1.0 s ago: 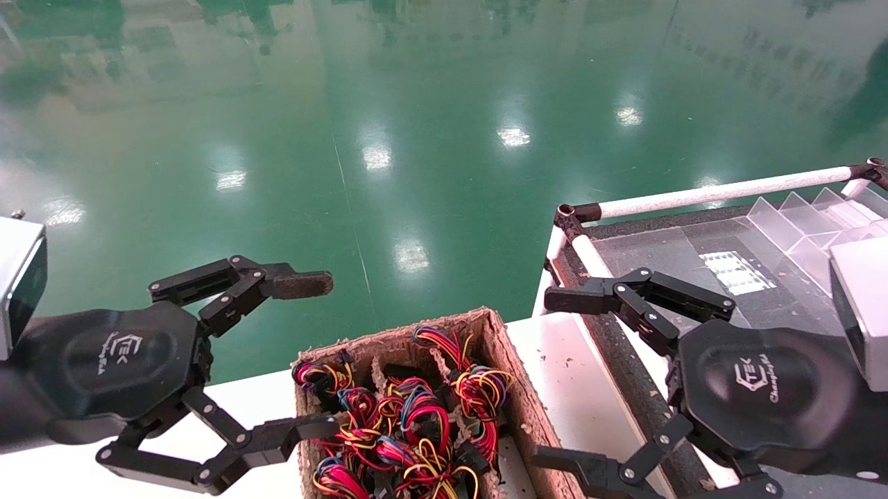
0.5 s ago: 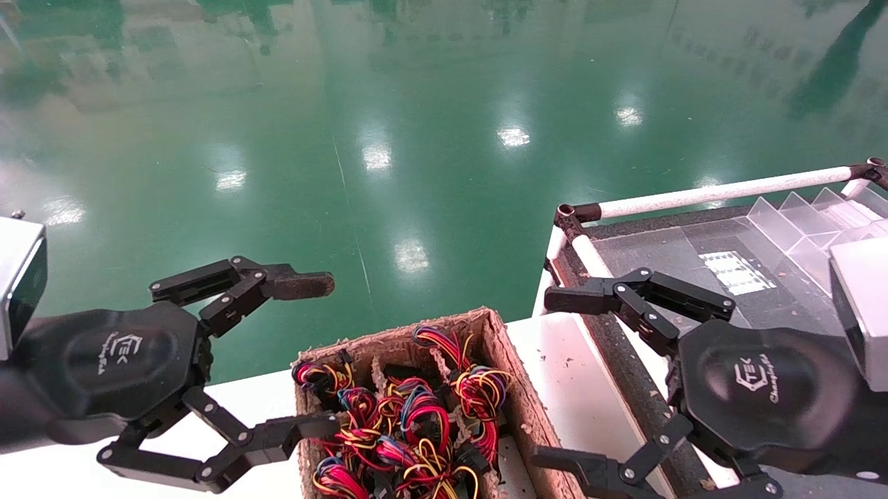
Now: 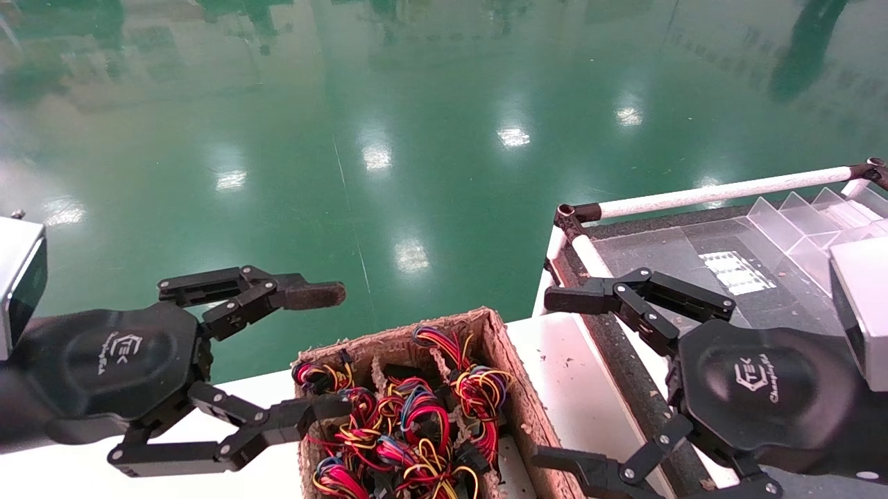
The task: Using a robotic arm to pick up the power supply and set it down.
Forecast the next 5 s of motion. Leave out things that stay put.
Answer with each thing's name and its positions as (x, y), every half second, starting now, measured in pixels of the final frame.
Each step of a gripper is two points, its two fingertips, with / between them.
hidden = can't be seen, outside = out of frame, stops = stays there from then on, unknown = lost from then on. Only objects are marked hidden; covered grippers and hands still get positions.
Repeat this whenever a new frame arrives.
grey power supply with coloured cables: (484, 432) (484, 432) (484, 432) (484, 432) (484, 432) (484, 432) (484, 432) (484, 432) (486, 428) (494, 408) (513, 347)
robot's left gripper: (271, 390)/(277, 286) (287, 361)/(289, 306) (293, 340)/(293, 325) (293, 338)/(293, 326) (289, 355)/(290, 311) (275, 385)/(279, 289) (262, 401)/(270, 279) stops
robot's right gripper: (530, 431)/(541, 313) (530, 431)/(541, 313) (530, 431)/(541, 313) (530, 431)/(541, 313) (534, 423)/(547, 323) (519, 426)/(534, 350) (498, 424)/(513, 358) (489, 418)/(500, 373) (491, 401)/(495, 385) (494, 360)/(496, 355) (542, 228)/(544, 223)

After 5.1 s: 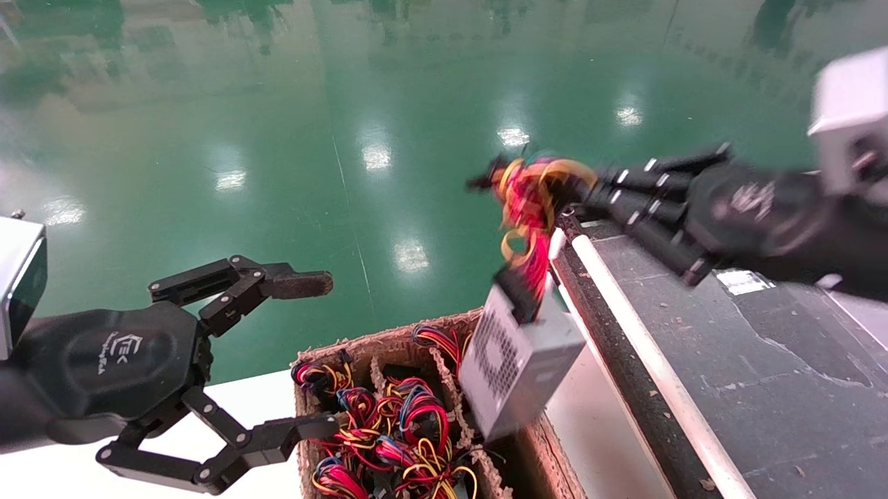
grey power supply with coloured cables: (520, 322) (632, 207) (685, 189) (678, 205) (655, 194) (627, 201) (621, 204) (617, 206) (604, 211) stops
robot's right gripper: (563, 193)/(565, 188) (700, 80)/(704, 76) (784, 107)/(788, 104) (736, 114)/(739, 111) (686, 101)/(689, 98) (646, 119)/(648, 115) (639, 124)/(642, 121) (641, 121)/(646, 114) (635, 112)/(653, 91) (621, 126)/(655, 87) (598, 168)/(636, 114)

